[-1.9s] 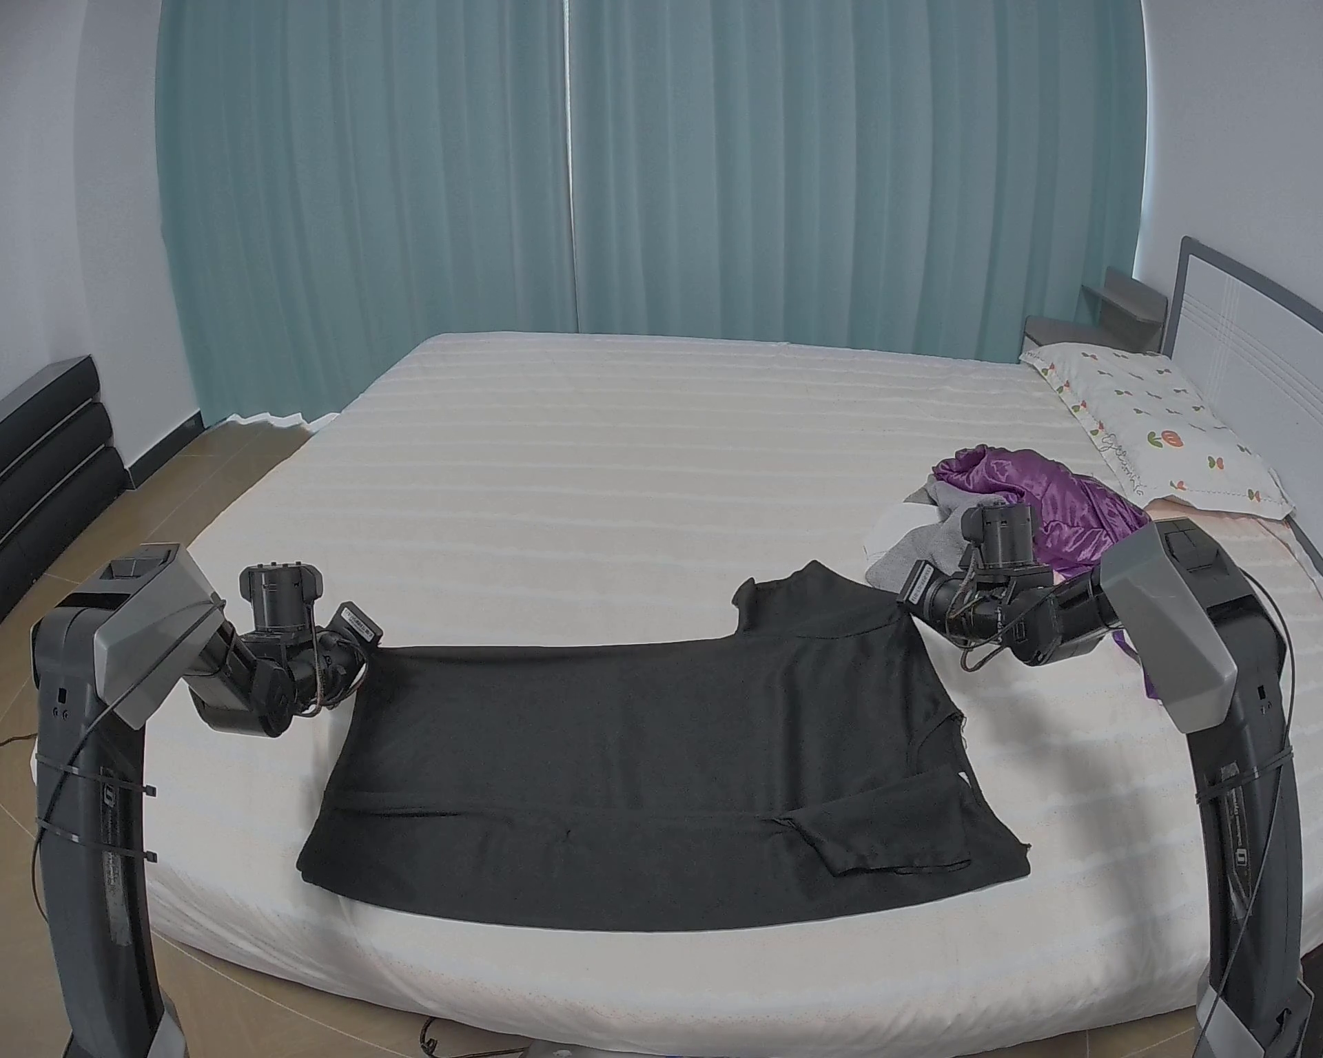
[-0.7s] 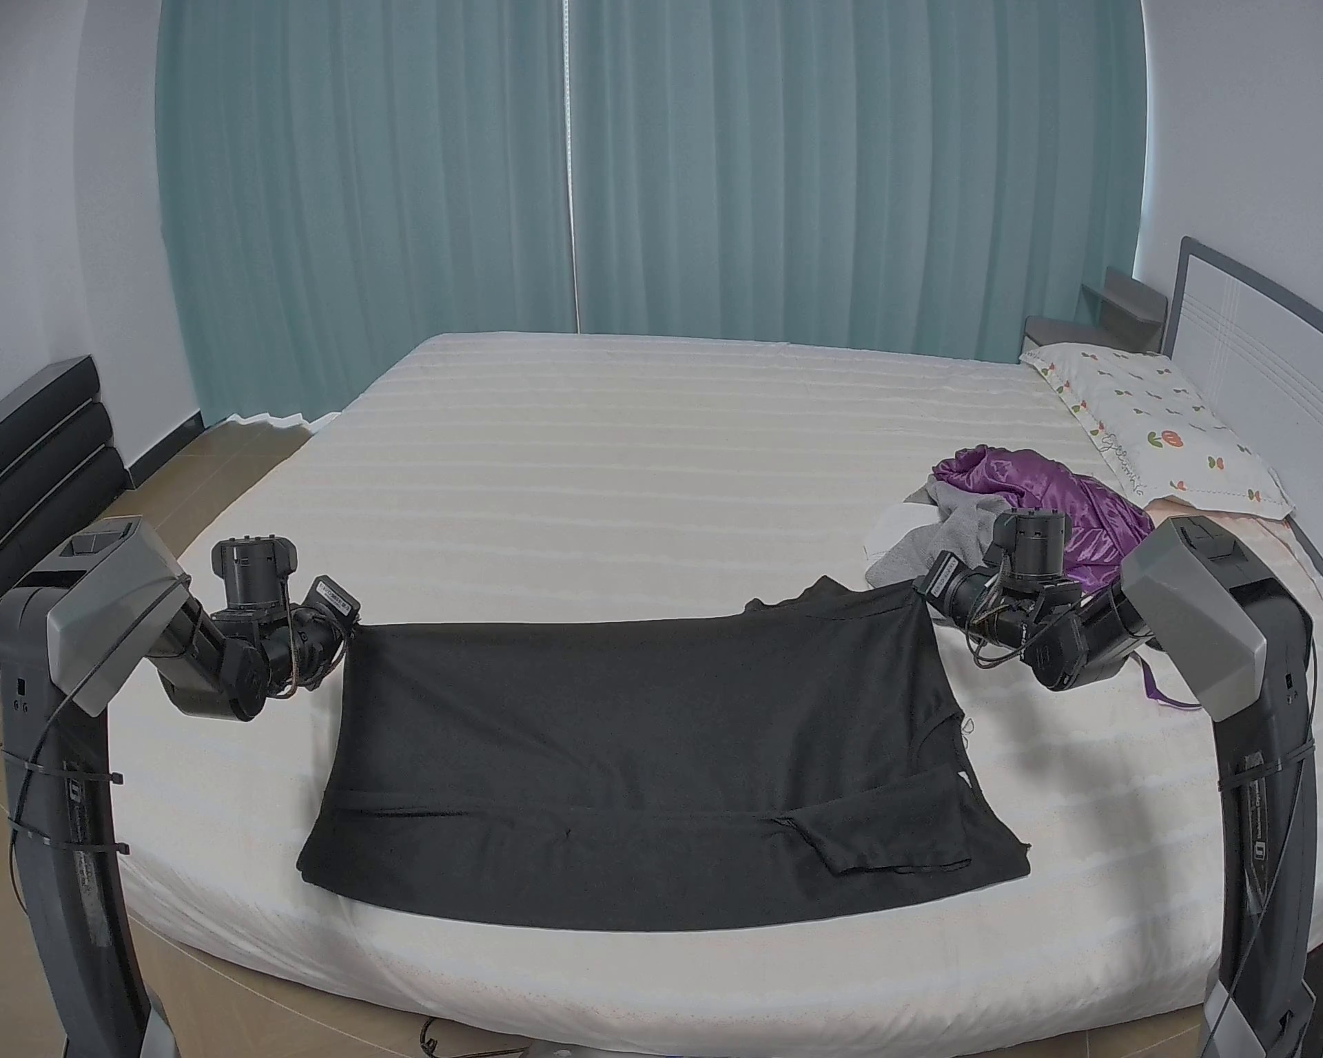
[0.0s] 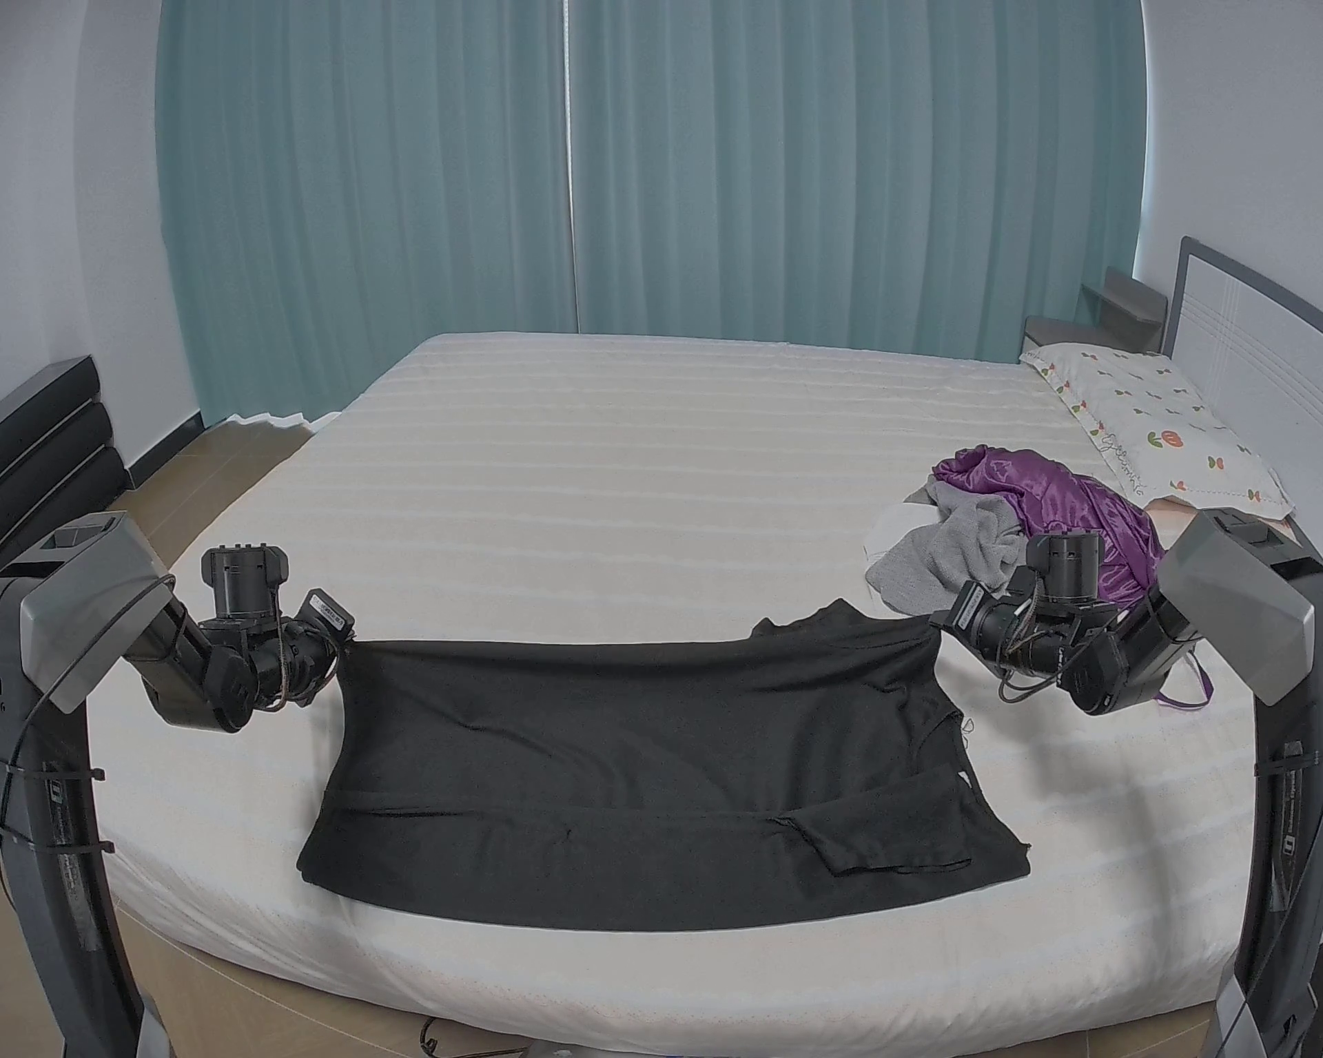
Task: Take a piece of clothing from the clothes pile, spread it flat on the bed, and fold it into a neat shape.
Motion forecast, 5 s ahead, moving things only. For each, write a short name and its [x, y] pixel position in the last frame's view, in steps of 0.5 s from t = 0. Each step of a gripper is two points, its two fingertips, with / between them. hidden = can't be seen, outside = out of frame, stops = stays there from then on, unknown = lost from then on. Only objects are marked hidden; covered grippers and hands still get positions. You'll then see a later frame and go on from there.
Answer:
black shirt: [661, 773] [664, 791] [668, 804] stops
robot's left gripper: [346, 635]/[348, 631] [338, 664]/[341, 660] [336, 709]/[339, 705] [337, 744]/[340, 741] [338, 777]/[348, 767] [320, 748]/[370, 688] [351, 733]/[376, 704] [353, 721]/[355, 718] [350, 720]/[353, 717] [337, 737]/[362, 703] [323, 748]/[363, 681]
robot's right gripper: [937, 620]/[940, 622] [954, 654]/[957, 656] [964, 713]/[967, 715] [977, 731]/[980, 733] [960, 753]/[989, 769] [949, 667]/[993, 711] [934, 672]/[976, 721] [920, 673]/[957, 713] [950, 682]/[953, 684] [942, 666]/[966, 693] [892, 652]/[934, 697]

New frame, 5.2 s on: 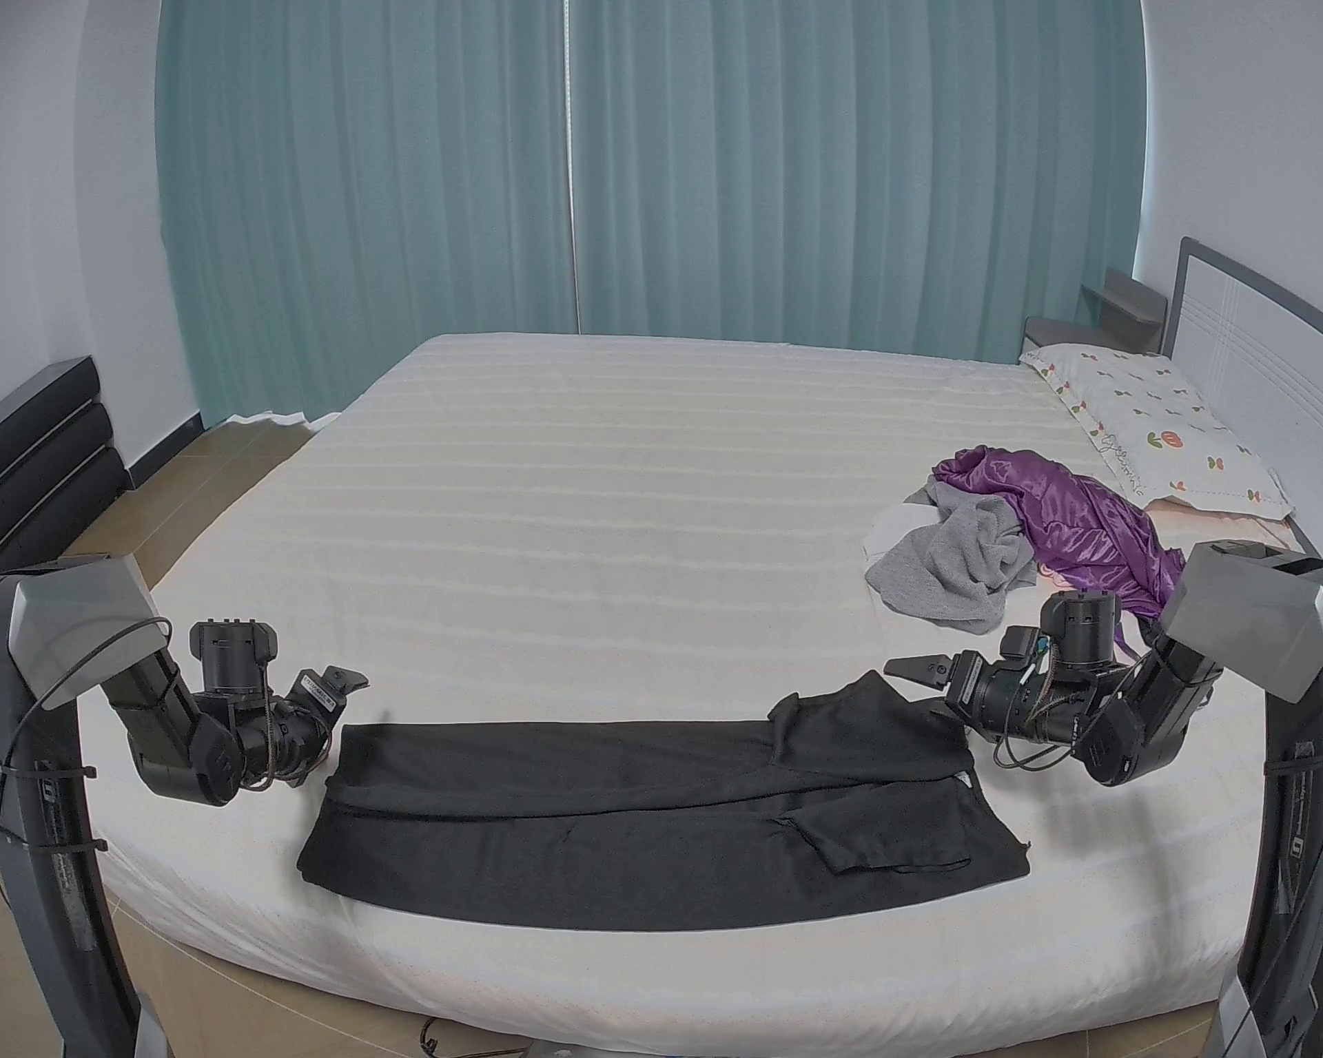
robot's left gripper: [322, 748]/[362, 680] [322, 747]/[362, 680] [322, 747]/[362, 680] [322, 748]/[361, 680] [318, 748]/[357, 680] [318, 792]/[365, 722] [319, 800]/[369, 734] [339, 760]/[342, 757] [337, 752]/[340, 748] [337, 747]/[340, 744] [325, 657]/[328, 653]
robot's right gripper: [890, 668]/[935, 706] [907, 717]/[923, 726] [930, 733]/[932, 735] [947, 754]/[949, 755] [930, 742]/[974, 768] [940, 709]/[987, 764] [939, 721]/[990, 775] [932, 725]/[987, 778] [917, 737]/[960, 775] [944, 752]/[947, 755] [942, 666]/[946, 670]

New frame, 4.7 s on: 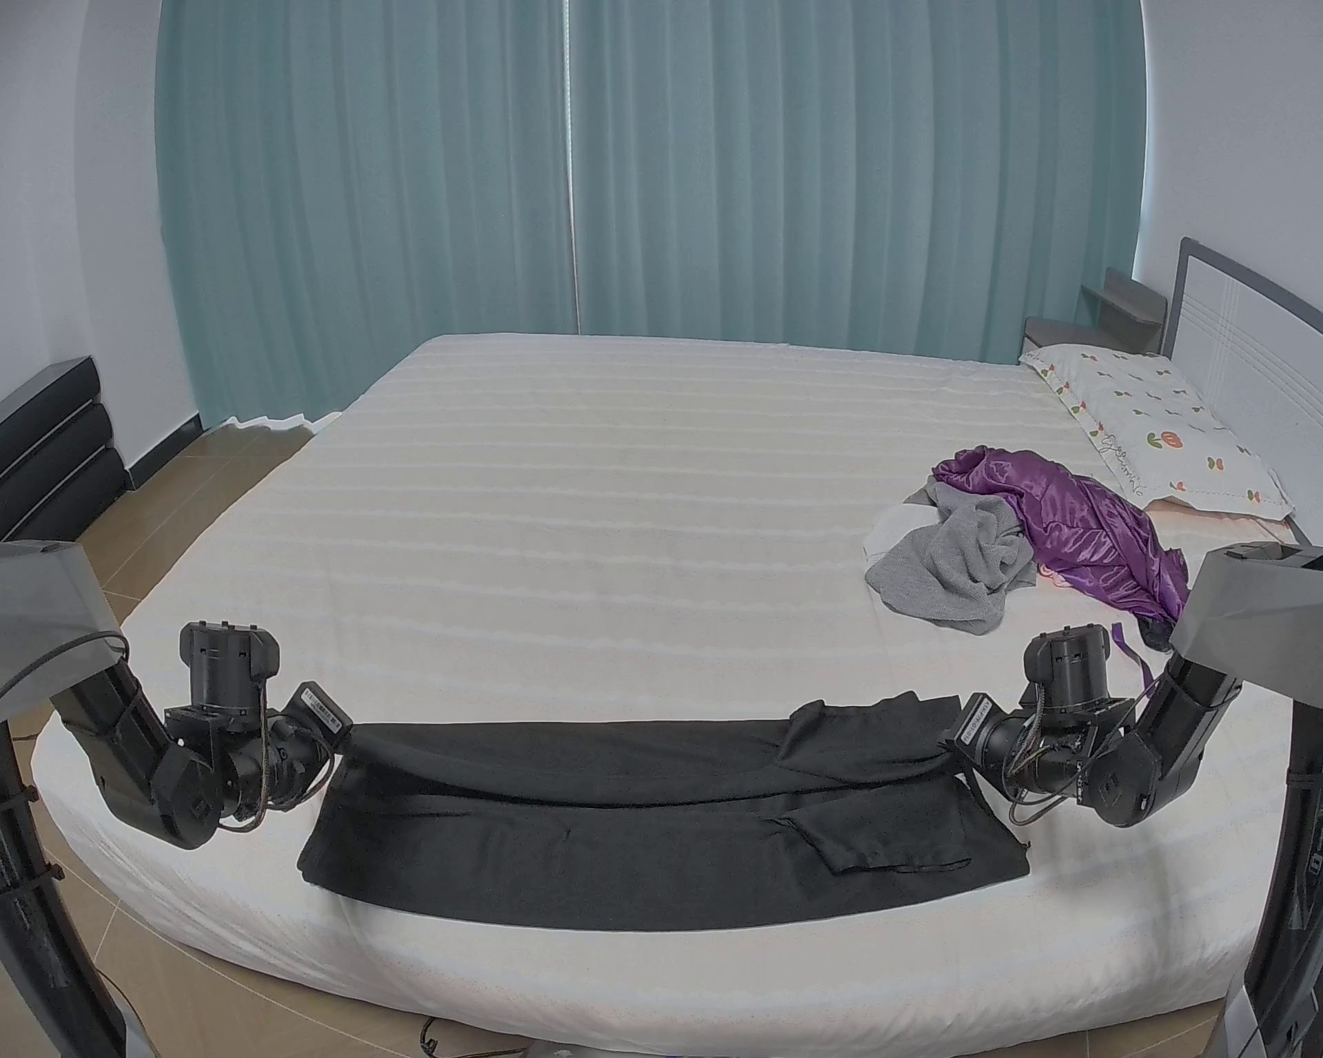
black shirt: [666, 810] [659, 783] [656, 773] [659, 790] [664, 808] stops
robot's left gripper: [337, 733]/[340, 729] [322, 627]/[324, 623] [332, 631]/[335, 627] [332, 692]/[335, 688] [336, 754]/[340, 750] [305, 762]/[355, 696] [331, 727]/[374, 660] [338, 715]/[344, 706] [335, 706]/[338, 702] [339, 728]/[378, 663] [354, 723]/[356, 720]
robot's right gripper: [945, 740]/[948, 744] [940, 631]/[943, 635] [930, 614]/[934, 618] [943, 680]/[947, 684] [946, 740]/[950, 743] [938, 674]/[988, 727] [943, 644]/[979, 708] [940, 671]/[976, 733] stops

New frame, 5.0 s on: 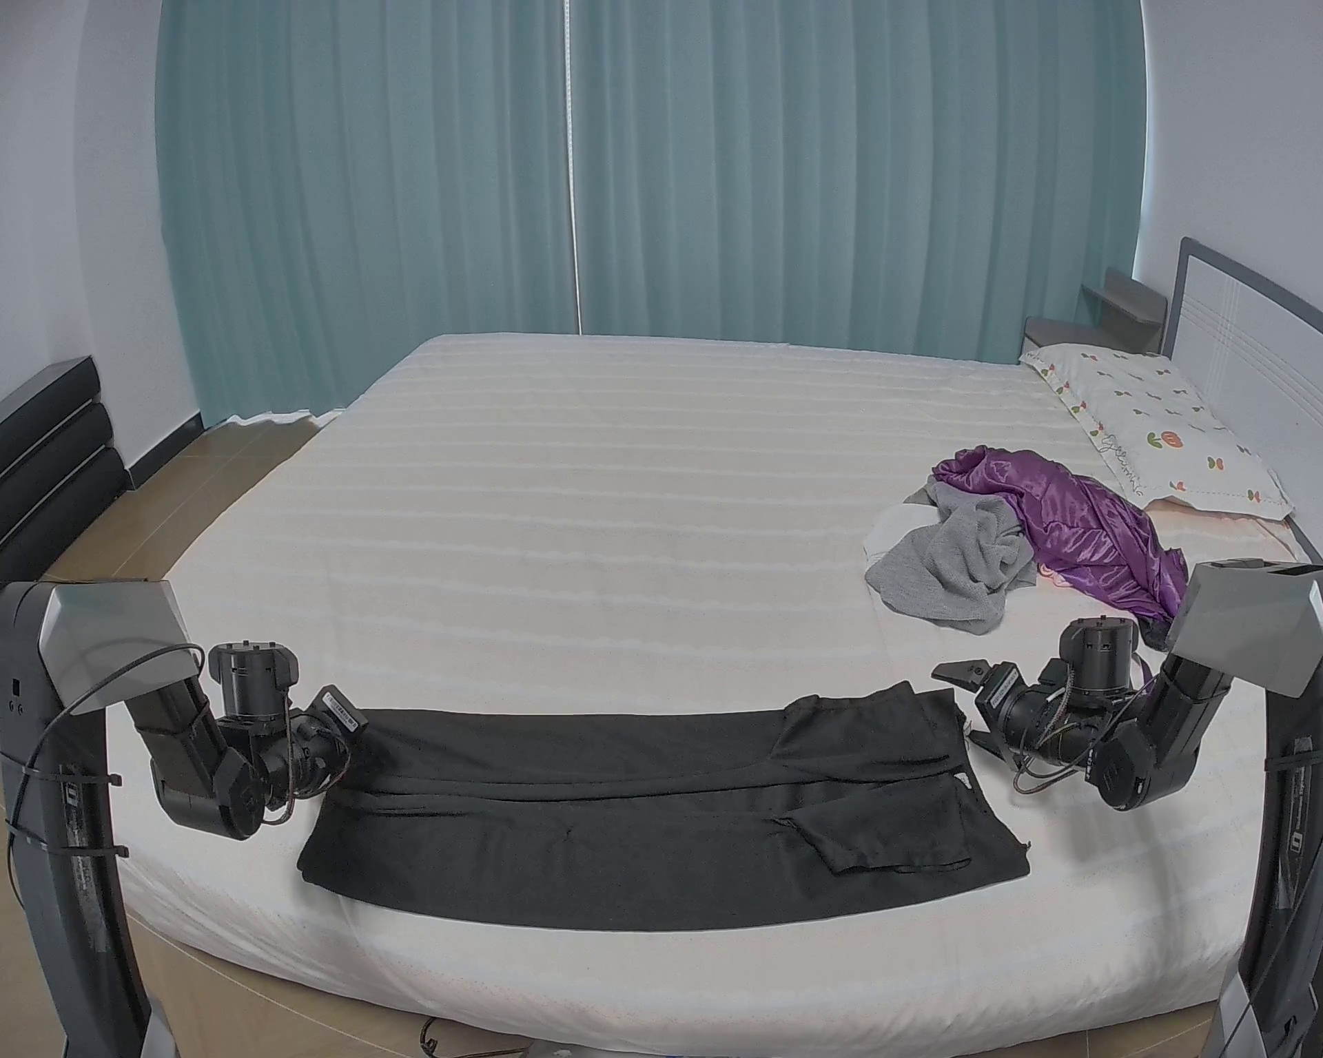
black shirt: [664, 808] [664, 808] [664, 808] [664, 808] [664, 808] [664, 808] [664, 808] [664, 808] [664, 806] [665, 791] [666, 772]
robot's left gripper: [354, 723]/[356, 720] [349, 722]/[351, 719] [349, 720]/[352, 717] [350, 721]/[352, 717] [327, 744]/[366, 678] [317, 733]/[347, 661] [316, 733]/[346, 661] [316, 733]/[346, 661] [310, 743]/[342, 670] [321, 772]/[361, 700] [332, 736]/[374, 667]
robot's right gripper: [937, 674]/[973, 734] [937, 672]/[973, 732] [937, 686]/[957, 712] [953, 694]/[956, 697] [946, 640]/[985, 696] [904, 671]/[948, 717] [917, 734]/[925, 739] [929, 744]/[931, 746] [922, 692]/[963, 745] [952, 706]/[989, 771] [945, 721]/[982, 785]

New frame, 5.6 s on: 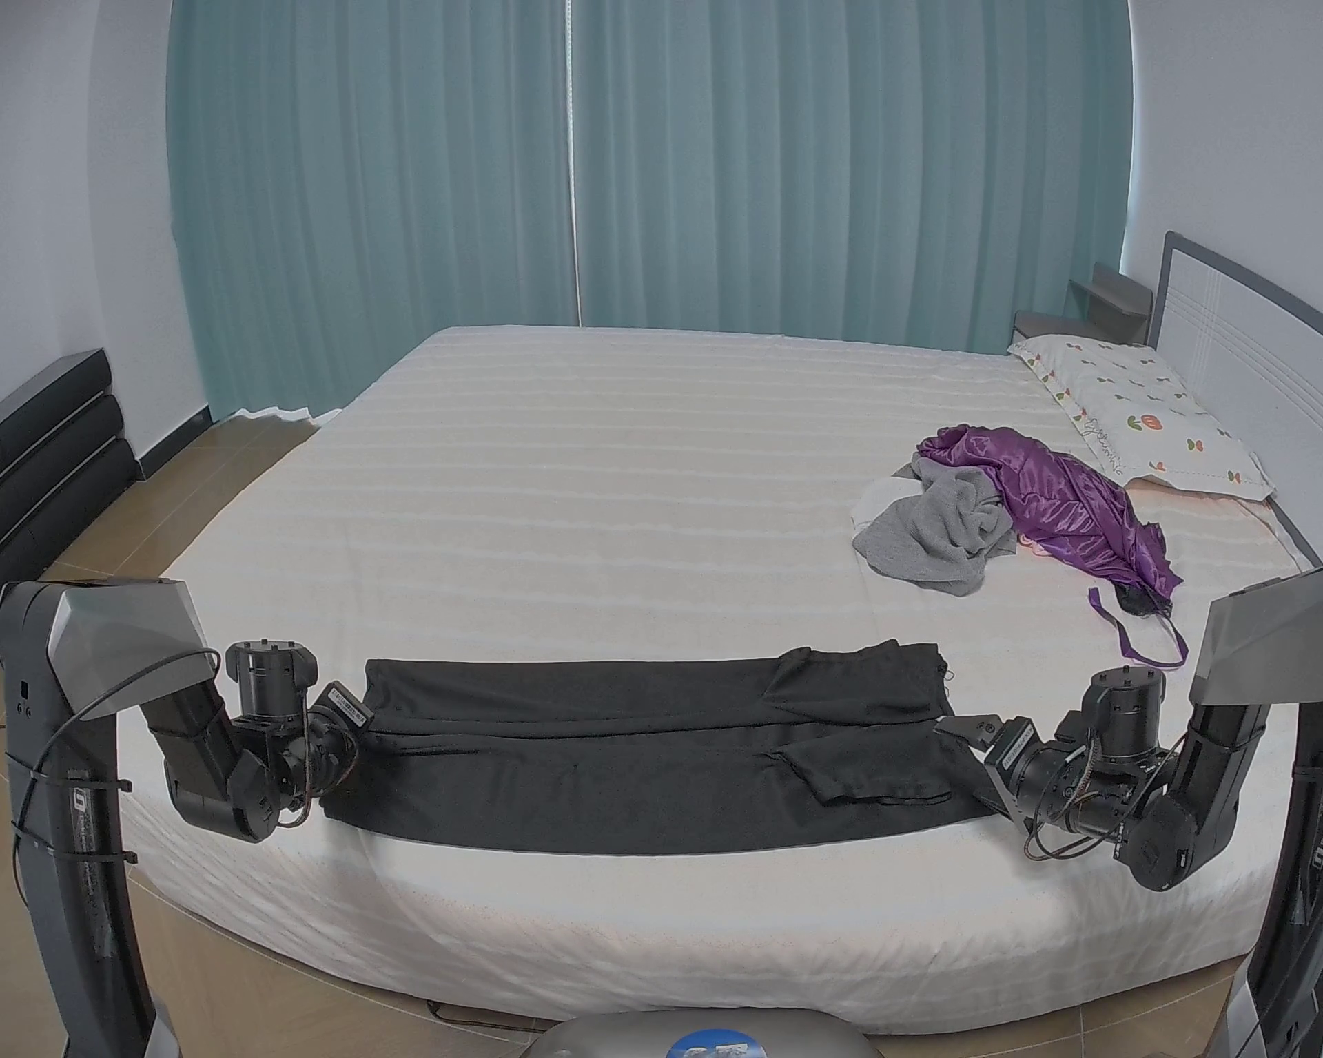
black shirt: [668, 750] [668, 750] [667, 758] [666, 769] [666, 779] [666, 779] [667, 779] [668, 779] [667, 774] [665, 755] [653, 750]
robot's left gripper: [351, 720]/[355, 714] [342, 727]/[346, 721] [305, 743]/[342, 672] [309, 739]/[349, 670] [330, 736]/[390, 687] [345, 750]/[411, 714] [347, 756]/[410, 722] [370, 737]/[375, 735] [369, 730]/[373, 727] [371, 700]/[375, 697] [378, 695]/[383, 691]
robot's right gripper: [941, 727]/[978, 790] [942, 729]/[979, 792] [942, 733]/[978, 796] [951, 724]/[986, 788] [976, 713]/[1008, 779] [975, 720]/[1007, 785] [969, 725]/[1002, 789] [994, 707]/[1022, 774] [1012, 697]/[1037, 764] stops

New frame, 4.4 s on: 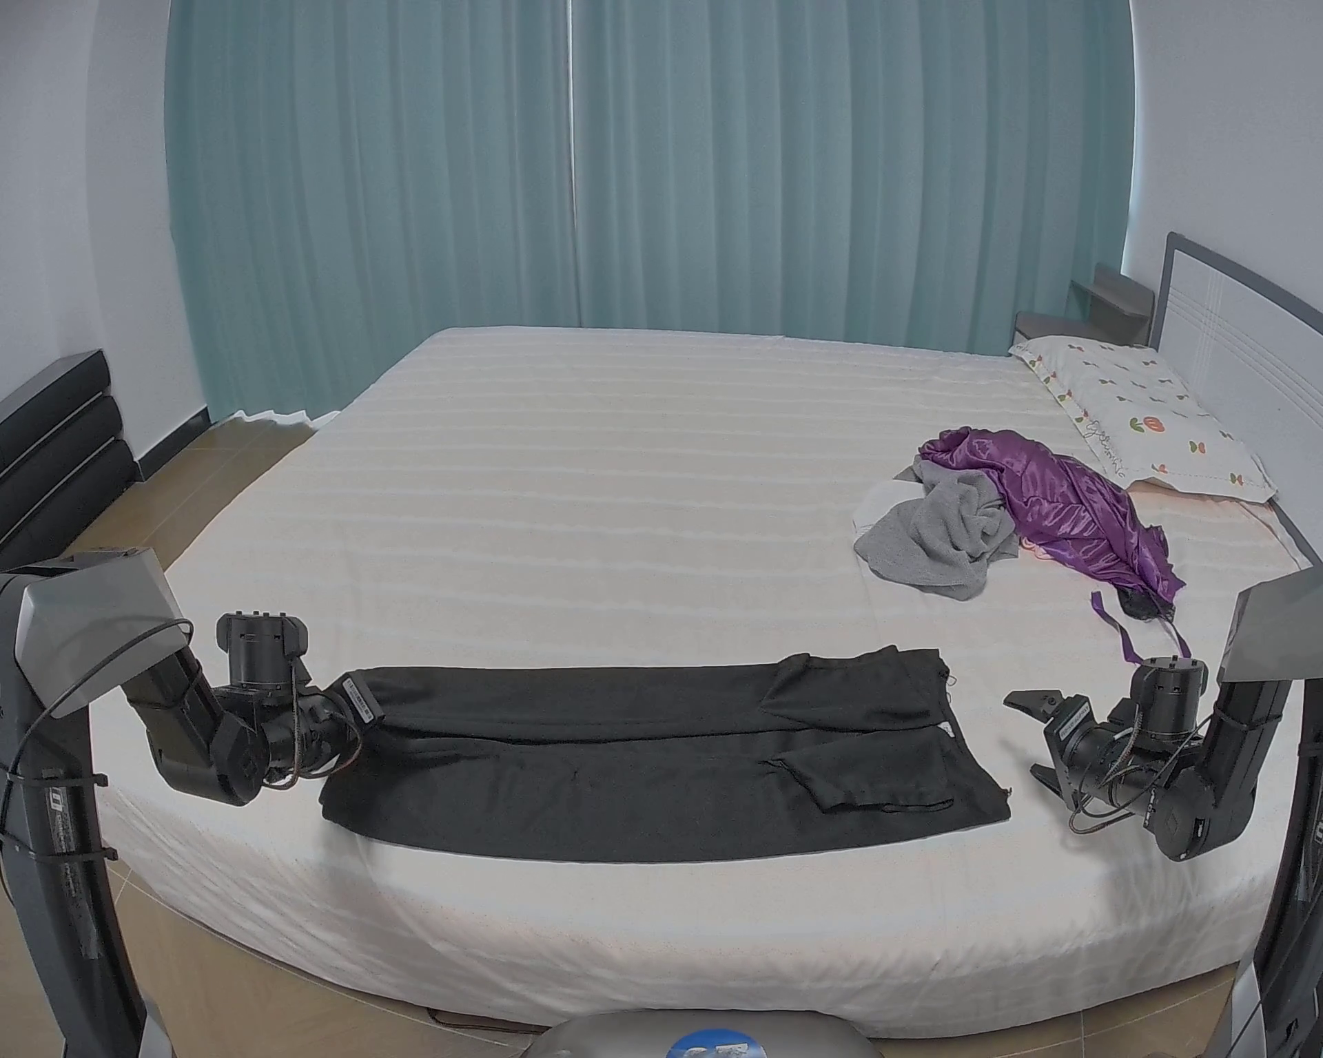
black shirt: [666, 756] [661, 750] [618, 750] [577, 748] [534, 747] [518, 750] [504, 753] [504, 754] [516, 752] [583, 754] [682, 756]
robot's left gripper: [370, 712]/[374, 709] [377, 698]/[381, 694] [396, 668]/[401, 664] [451, 649]/[456, 646] [547, 640]/[553, 637] [557, 669]/[619, 637] [500, 692]/[578, 637] [418, 724]/[466, 642] [400, 756]/[436, 672] stops
robot's right gripper: [1009, 701]/[1034, 768] [1005, 703]/[1030, 770] [1004, 705]/[1030, 771] [1003, 705]/[1029, 772] [1003, 706]/[1029, 773] [1000, 704]/[1027, 770] [998, 710]/[1024, 775] [998, 711]/[1024, 776] [997, 712]/[1024, 777] [997, 710]/[1024, 775] [953, 704]/[987, 764]

